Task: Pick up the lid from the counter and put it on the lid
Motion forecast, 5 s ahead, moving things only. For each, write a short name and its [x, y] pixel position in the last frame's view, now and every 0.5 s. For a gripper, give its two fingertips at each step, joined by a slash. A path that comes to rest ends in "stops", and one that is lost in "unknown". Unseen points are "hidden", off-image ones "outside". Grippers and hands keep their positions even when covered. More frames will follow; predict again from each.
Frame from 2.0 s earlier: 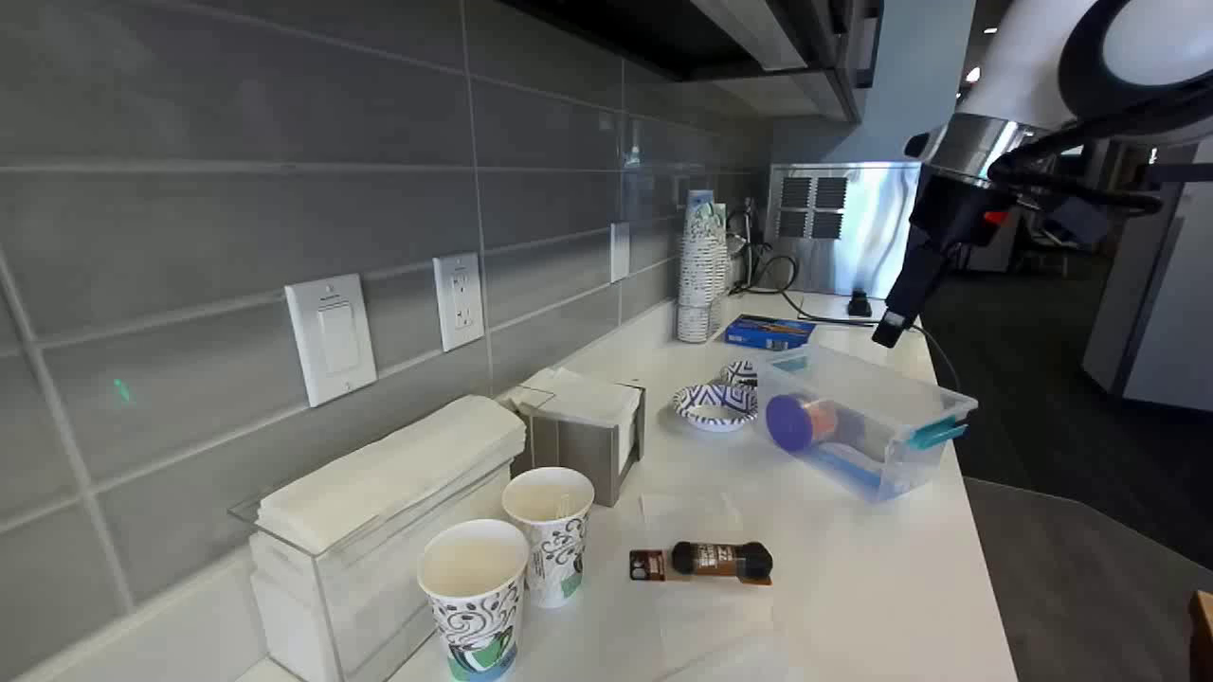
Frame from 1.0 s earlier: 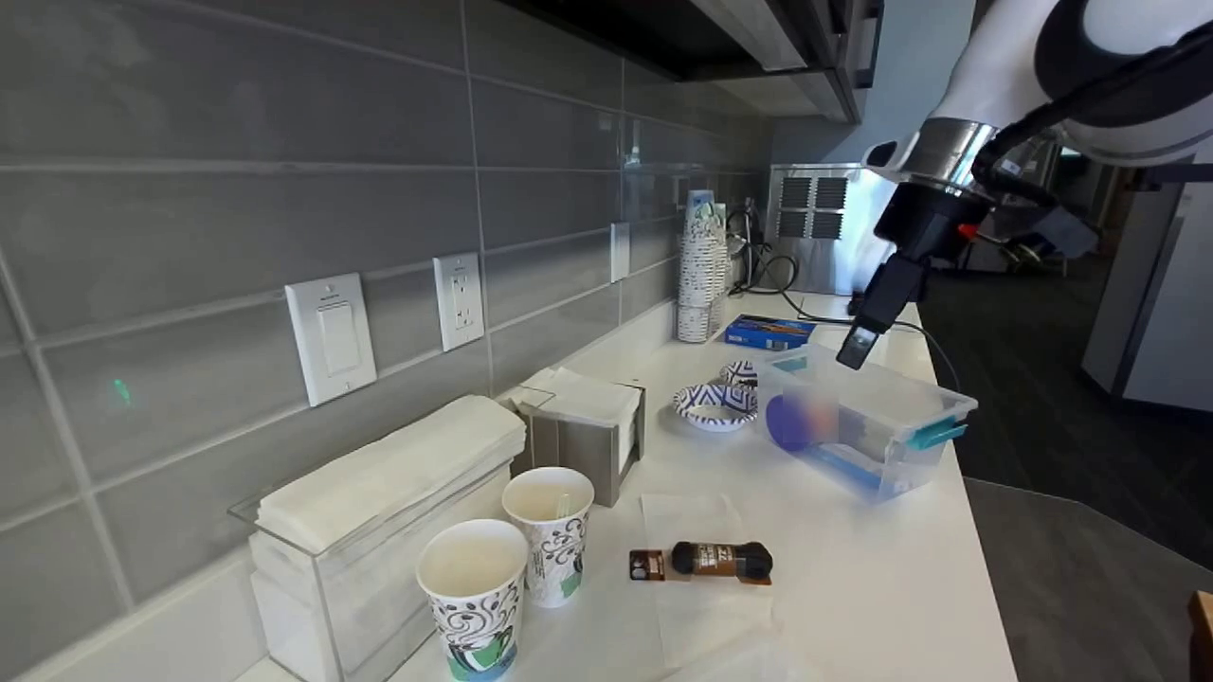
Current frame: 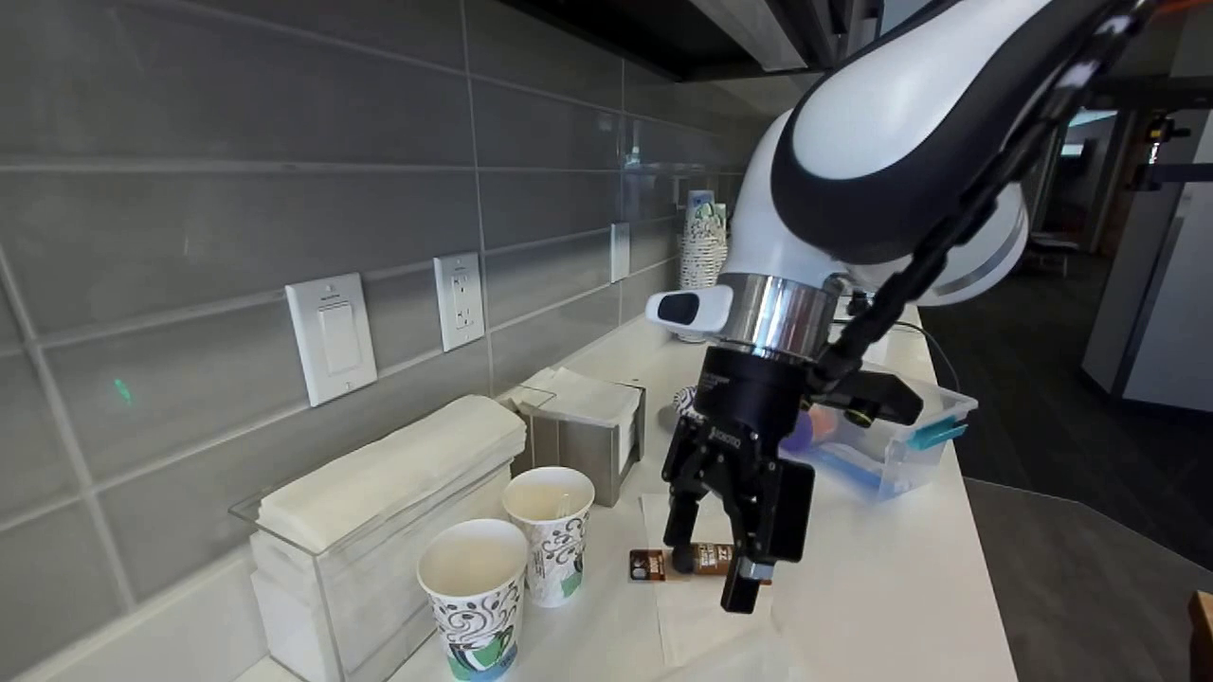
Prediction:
gripper: [677, 550]/[735, 609] [641, 609]/[716, 669] [626, 638]/outside [634, 678]/outside outside outside outside [661, 660]/[673, 669] [670, 624]/[681, 633] [661, 627]/[703, 665] [646, 668]/outside

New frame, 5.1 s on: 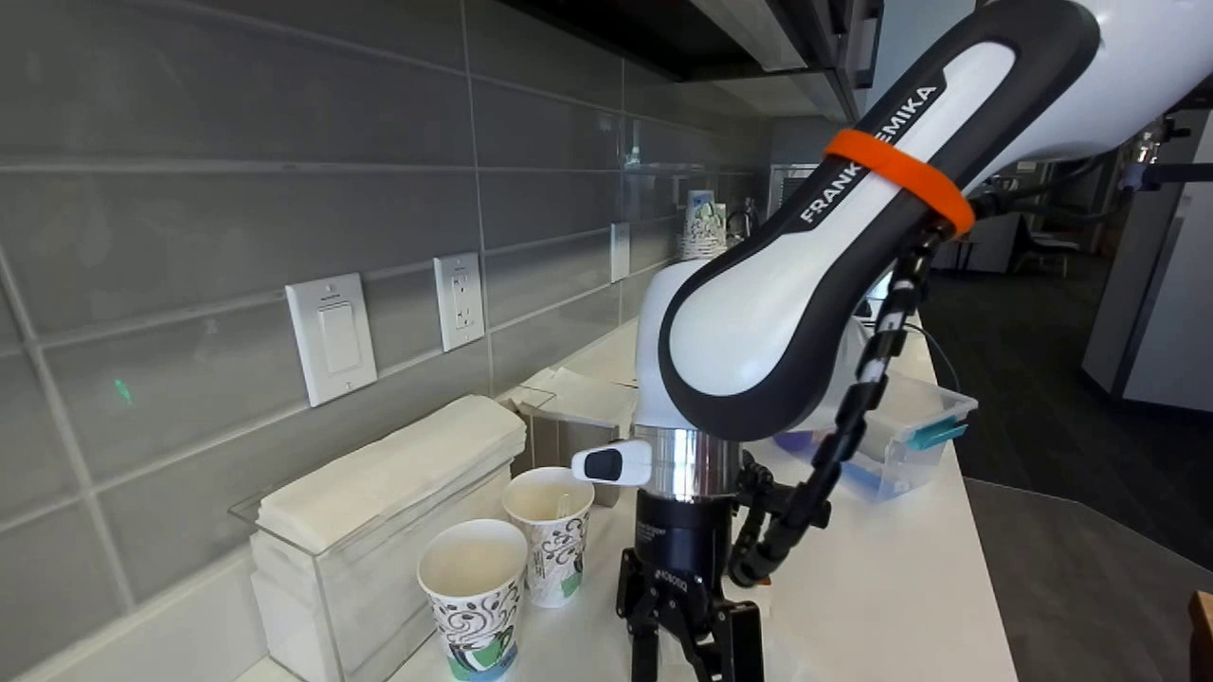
gripper: outside outside outside outside outside outside outside outside [675, 626]/[687, 635] [698, 613]/[724, 636] [809, 555]/[850, 595]

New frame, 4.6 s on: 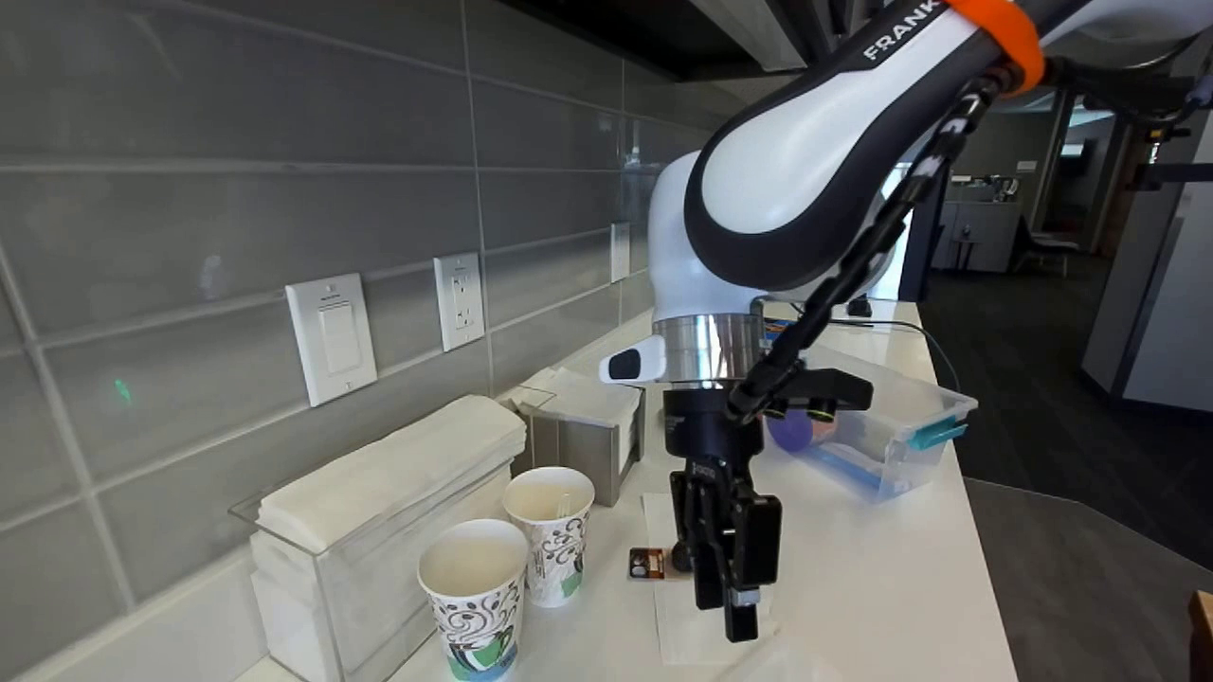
gripper: [710, 607]/[740, 635] [841, 549]/[881, 591] [893, 546]/[933, 590] [897, 634]/outside [918, 669]/outside [898, 680]/outside outside outside outside outside outside

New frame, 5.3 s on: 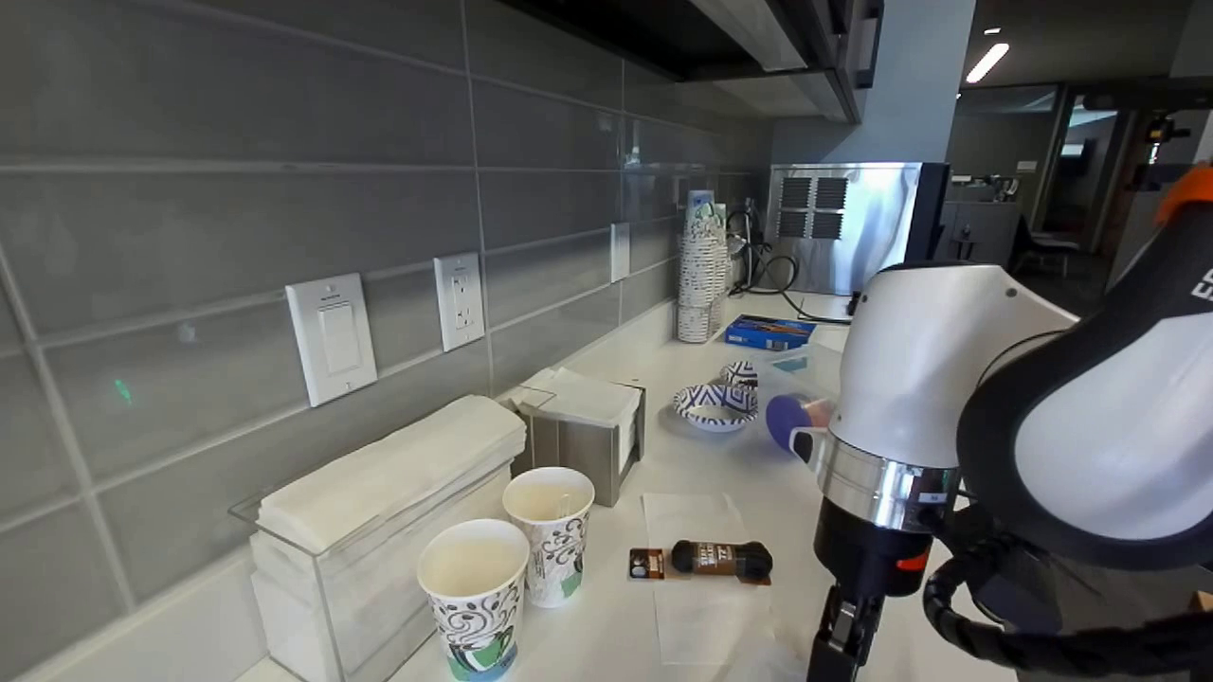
clear plastic lid: [785, 674] [861, 666] [929, 654] [956, 643] [984, 633] [998, 615] [1014, 574] [1026, 547] [1016, 521] [999, 477] [982, 437]
gripper: outside [874, 624]/[871, 641] [916, 575]/[916, 592] [940, 539]/[941, 556] [955, 519]/[956, 535] [962, 473]/[965, 489] [947, 412]/[952, 427] [937, 377]/[944, 392] [936, 375]/[942, 389] [932, 347]/[936, 359] [923, 335]/[929, 344]

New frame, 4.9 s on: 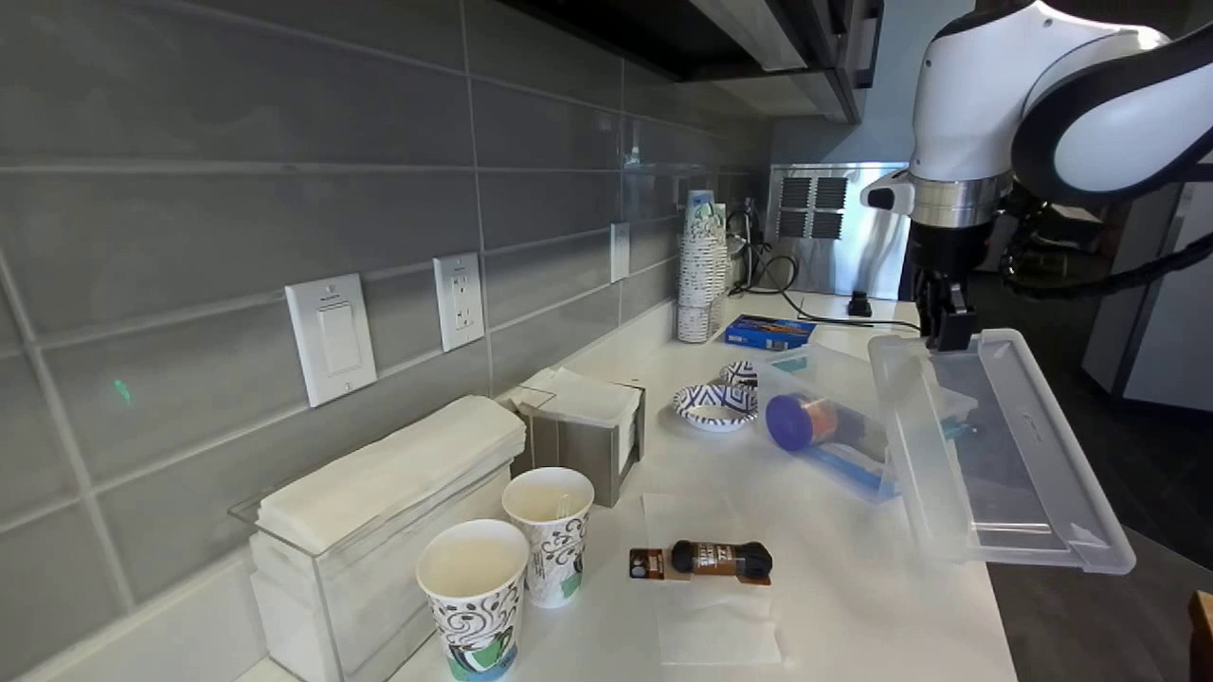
clear plastic lid: [986, 445] [971, 415] [964, 395] [958, 378] [942, 366] [895, 368] [858, 376] stops
gripper: [929, 341]/[934, 352] [894, 325]/[903, 334] [892, 326]/[901, 334] [871, 324]/[880, 330] [863, 317]/[874, 320] [811, 326]/[821, 329] [774, 332]/[784, 335] [778, 337]/[789, 339] [770, 308]/[787, 315] [801, 279]/[818, 300] [872, 211]/[871, 235]

